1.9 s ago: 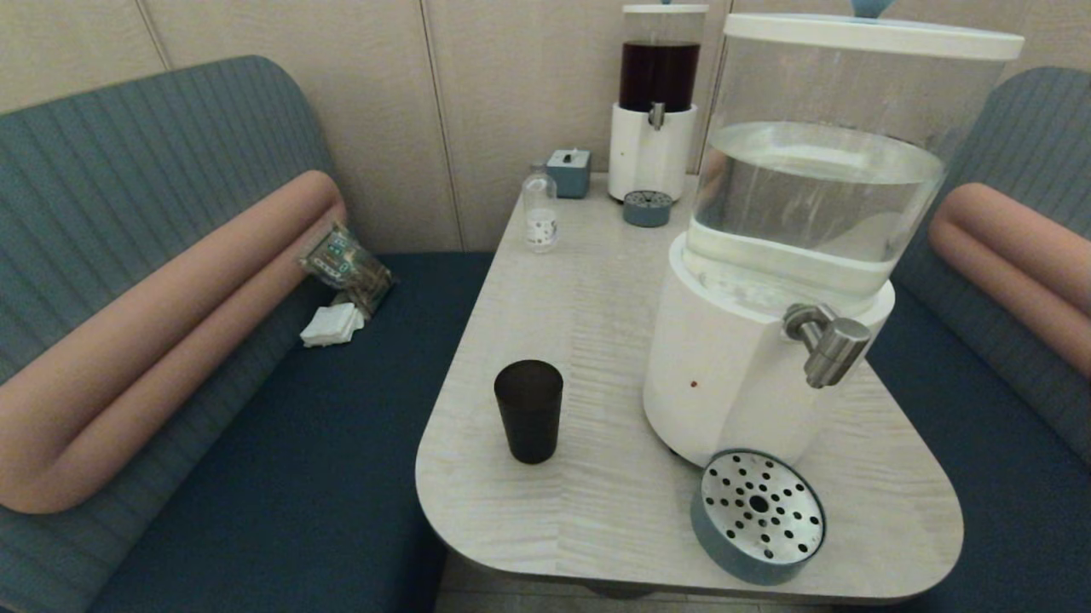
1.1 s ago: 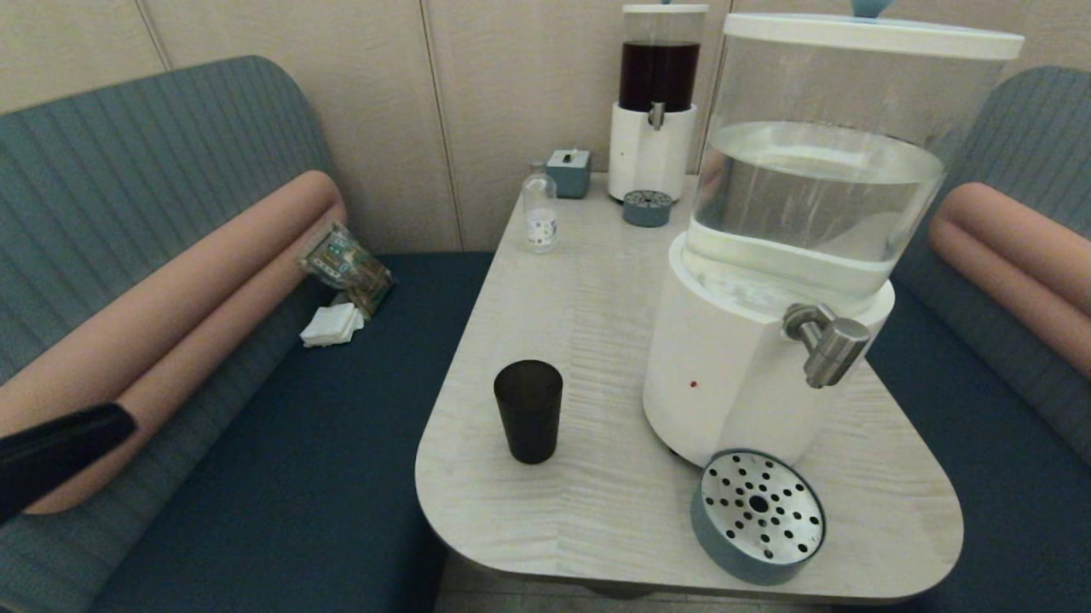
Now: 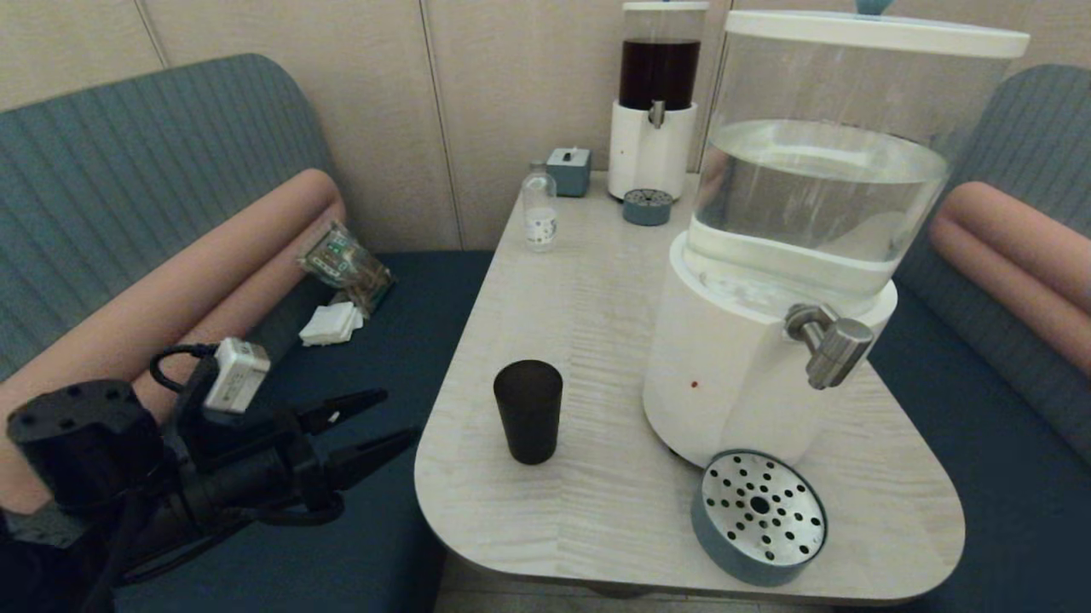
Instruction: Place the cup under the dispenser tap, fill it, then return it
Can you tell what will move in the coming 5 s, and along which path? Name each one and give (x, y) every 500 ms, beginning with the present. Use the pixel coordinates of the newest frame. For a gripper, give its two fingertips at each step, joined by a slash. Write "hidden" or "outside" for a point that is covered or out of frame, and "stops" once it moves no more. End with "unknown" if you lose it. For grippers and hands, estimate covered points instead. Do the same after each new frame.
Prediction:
black plastic cup: (528, 410) (528, 410) (528, 410) (528, 410) (528, 410) (528, 410) (529, 409) (533, 405) (535, 399) (534, 390) (551, 393)
robot's left gripper: (384, 396)/(415, 431) (397, 405)/(434, 441) (413, 389)/(448, 430) (441, 366)/(473, 413) (451, 384)/(479, 432) (470, 392)/(494, 443) (488, 388)/(513, 438) (516, 376)/(544, 424) (523, 372)/(554, 417) (532, 378)/(551, 404) (551, 380)/(570, 408)

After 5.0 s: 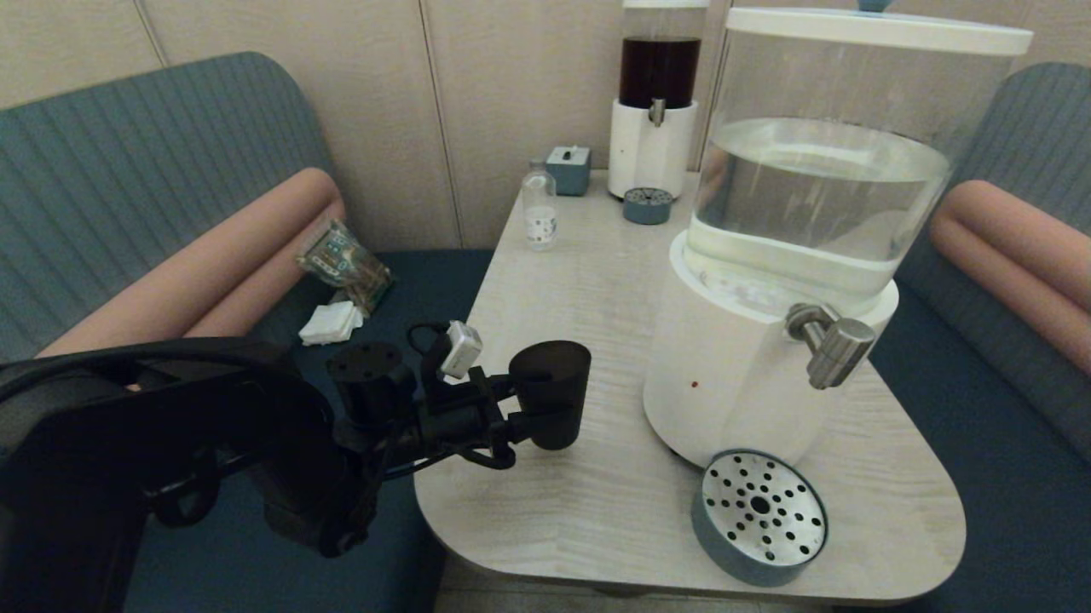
black plastic cup: (551, 393) (645, 422) (686, 415) (732, 447) (760, 456) (768, 457) (777, 461) stops
robot's left gripper: (551, 380)/(570, 408) (637, 405)/(665, 446) (676, 396)/(706, 437) (718, 426)/(750, 469) (744, 433)/(777, 476) (751, 437)/(783, 480) (748, 440)/(787, 493) (742, 432)/(794, 500) (727, 439)/(784, 516) (690, 460)/(752, 546) (604, 471)/(644, 531)

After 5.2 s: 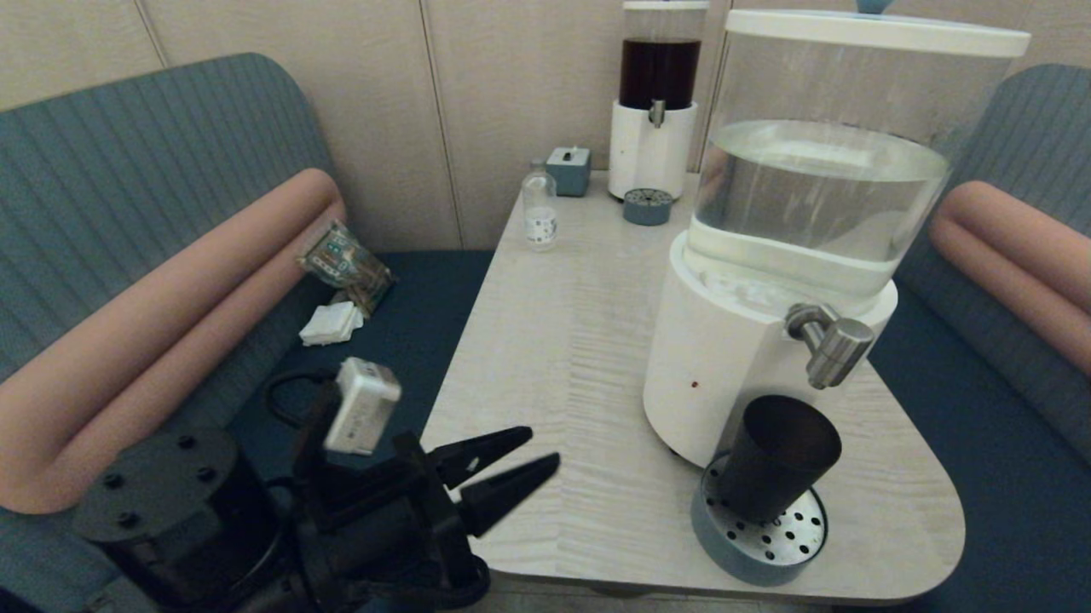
robot's left gripper: (532, 439)/(555, 463) (267, 338)/(269, 338) (3, 363)/(5, 363) outside outside outside stops
robot's right gripper: outside outside outside outside outside outside outside outside outside outside (1069, 347)/(1069, 347)

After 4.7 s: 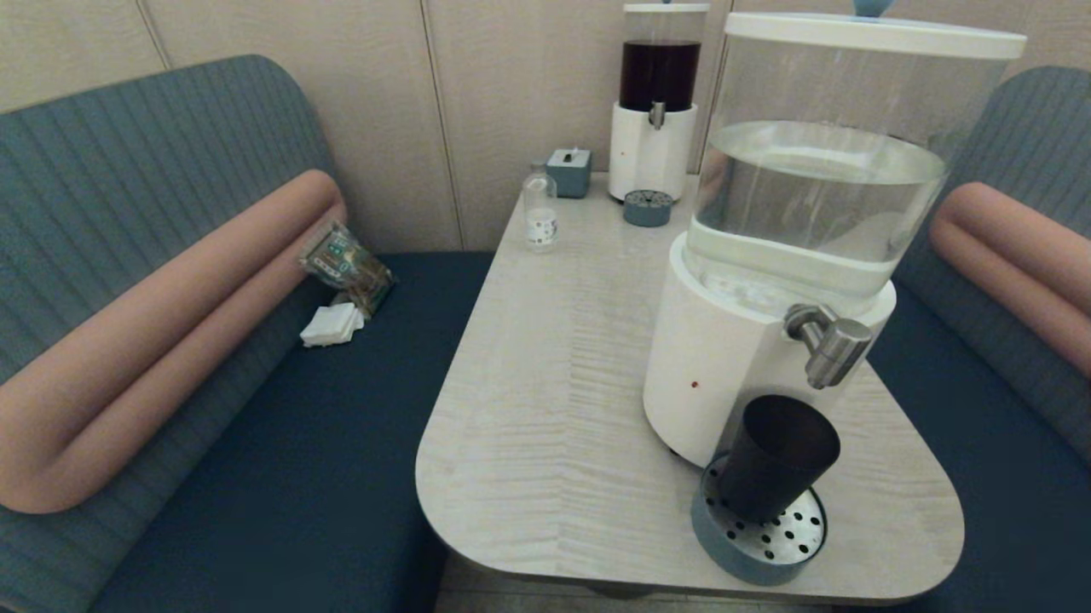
robot's right gripper: outside (1042, 305)/(1042, 305) (946, 276)/(947, 276) (878, 307)/(879, 307) (846, 307)/(847, 307) (833, 308)/(835, 308) (826, 308)/(827, 308) (816, 312)/(817, 312) (809, 315)/(810, 315) (804, 314)/(805, 314) (801, 317)/(801, 317)

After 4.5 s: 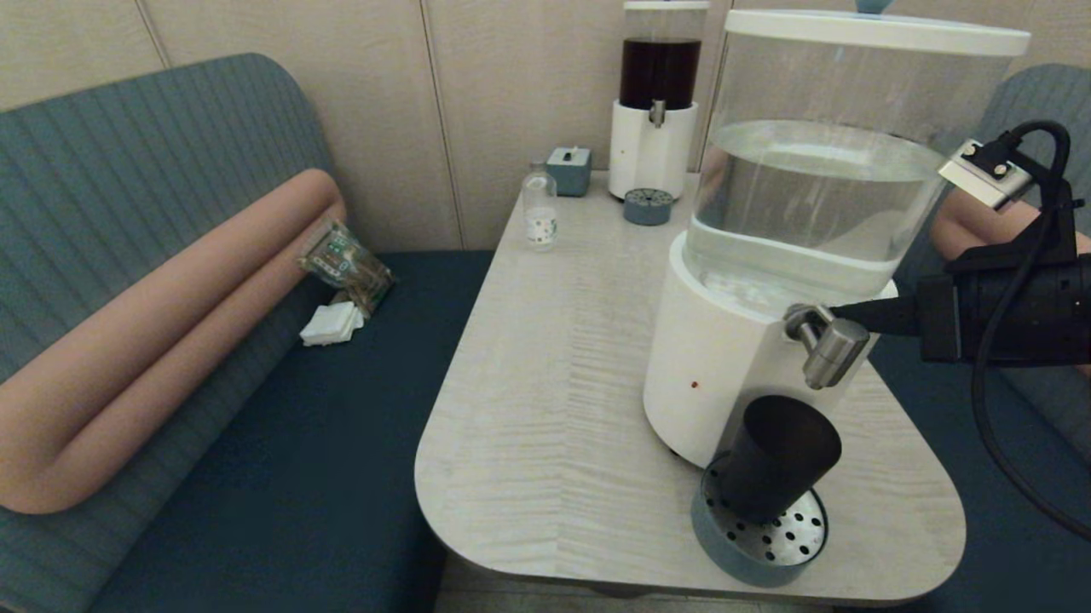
robot's right gripper: (803, 315)/(804, 315) (801, 317)/(801, 317) (801, 311)/(802, 311) (798, 314)/(799, 314) (794, 316)/(794, 316) (792, 296)/(792, 295) (794, 290)/(795, 290) (867, 266)/(867, 266) (1027, 309)/(1028, 308) outside outside

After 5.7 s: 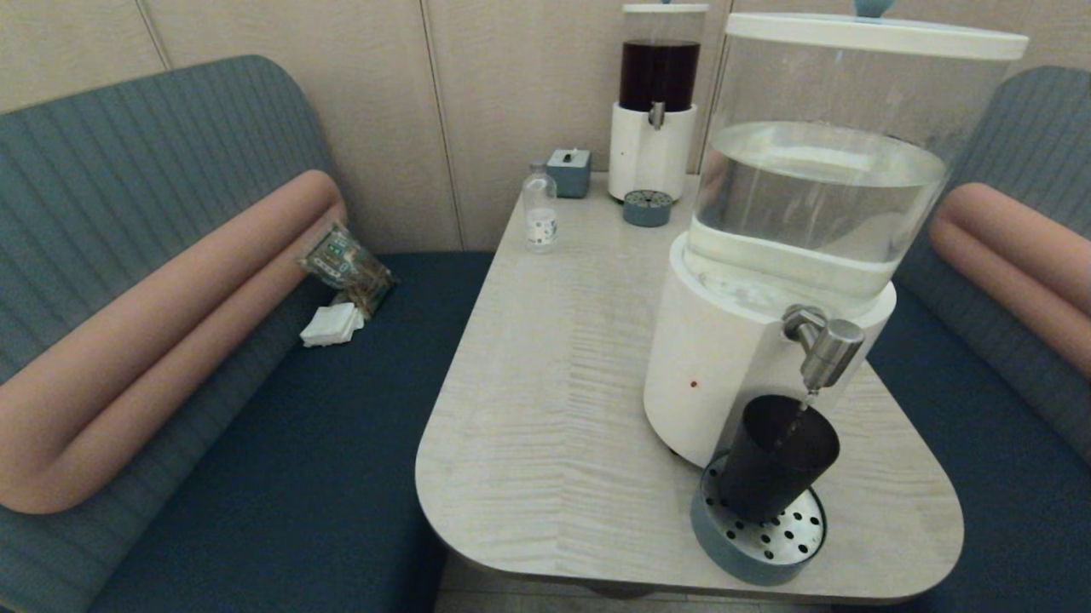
robot's left gripper: outside outside outside outside outside outside outside (37, 251)/(37, 251) (376, 222)/(377, 223) (601, 253)/(603, 255) (642, 321)/(643, 323)

